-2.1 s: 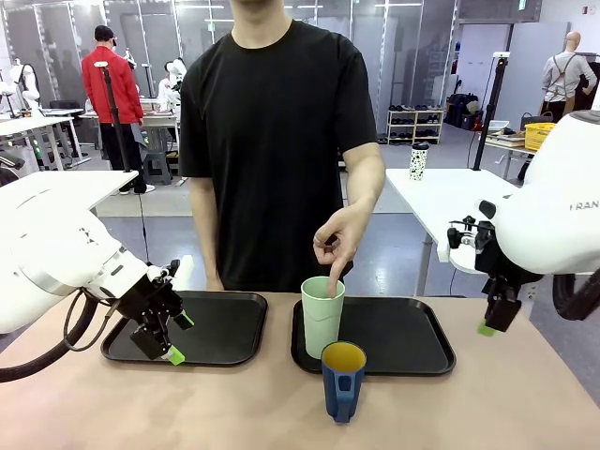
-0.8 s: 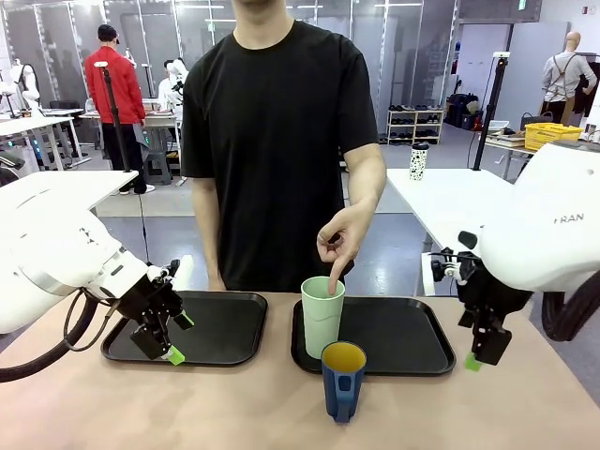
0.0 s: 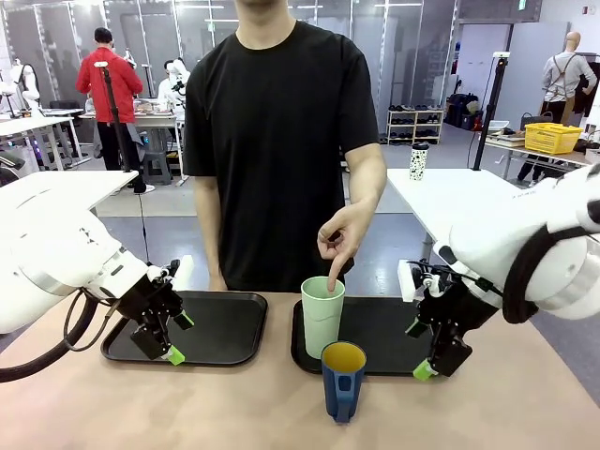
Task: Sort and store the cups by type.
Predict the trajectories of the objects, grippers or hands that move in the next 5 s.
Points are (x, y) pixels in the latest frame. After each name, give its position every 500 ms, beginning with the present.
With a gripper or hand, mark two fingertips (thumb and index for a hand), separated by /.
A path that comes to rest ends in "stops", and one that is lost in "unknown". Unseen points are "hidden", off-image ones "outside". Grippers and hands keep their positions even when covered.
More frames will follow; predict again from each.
robot's right gripper: (410, 338)/(417, 375) (396, 344)/(403, 382) (398, 370)/(409, 409) (396, 365)/(408, 404) (378, 372)/(391, 410) (366, 374)/(377, 411) (352, 373)/(363, 410) (341, 371)/(351, 407) (332, 363)/(342, 399) (322, 369)/(332, 403) (319, 373)/(326, 396)

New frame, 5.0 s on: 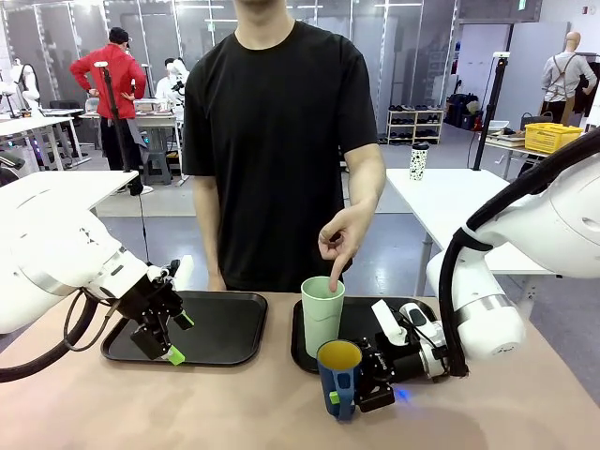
blue mug with yellow interior: (339, 378) (335, 370) (332, 359) (332, 358) (329, 359) (284, 370) (251, 355) (232, 341) (213, 336) (198, 334) (195, 336)
hand on the right: (331, 245)/(332, 291) (344, 287)/(349, 309) (353, 293)/(357, 313) (350, 295)/(355, 314) stops
robot's left gripper: (181, 360)/(191, 328) (181, 360)/(191, 328) (181, 360)/(191, 328) (181, 360)/(191, 328) (181, 360)/(191, 328) (181, 360)/(191, 328) (181, 360)/(191, 328) (180, 360)/(190, 328) (141, 363)/(154, 329) (128, 367)/(142, 333) (115, 367)/(129, 333)
robot's right gripper: (319, 373)/(326, 396) (315, 365)/(322, 393) (313, 351)/(319, 379) (314, 352)/(319, 380) (309, 355)/(315, 382) (267, 367)/(268, 396) (236, 354)/(230, 380) (221, 328)/(210, 352) (205, 324)/(192, 346) (193, 326)/(178, 347) (189, 329)/(174, 350)

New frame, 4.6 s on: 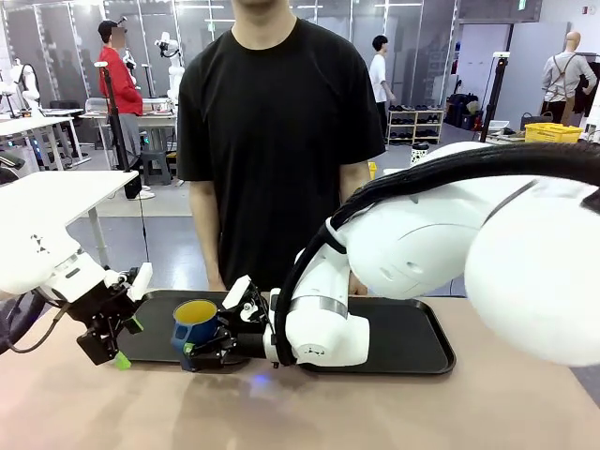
blue mug with yellow interior: (196, 334) (195, 336) (194, 332) (189, 324) (185, 325) (190, 325) (195, 325) stops
robot's right gripper: (191, 326)/(175, 347) (190, 328)/(175, 349) (190, 322)/(174, 341) (182, 317)/(167, 336) (176, 314)/(160, 332) (186, 313)/(169, 331) (194, 315)/(177, 332) (196, 316)/(179, 332) (200, 314)/(178, 335) (205, 311)/(181, 333) (205, 312)/(181, 333)

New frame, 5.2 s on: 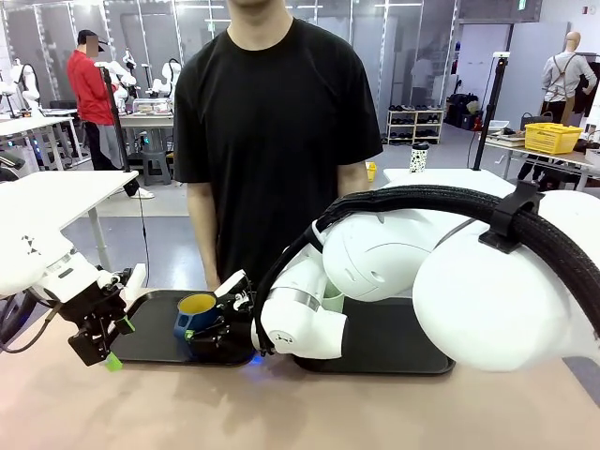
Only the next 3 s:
robot's right gripper: (206, 312)/(182, 333) (211, 313)/(187, 334) (214, 323)/(190, 345) (226, 319)/(202, 339) (231, 339)/(206, 363) (249, 351)/(223, 381) (272, 360)/(246, 393)

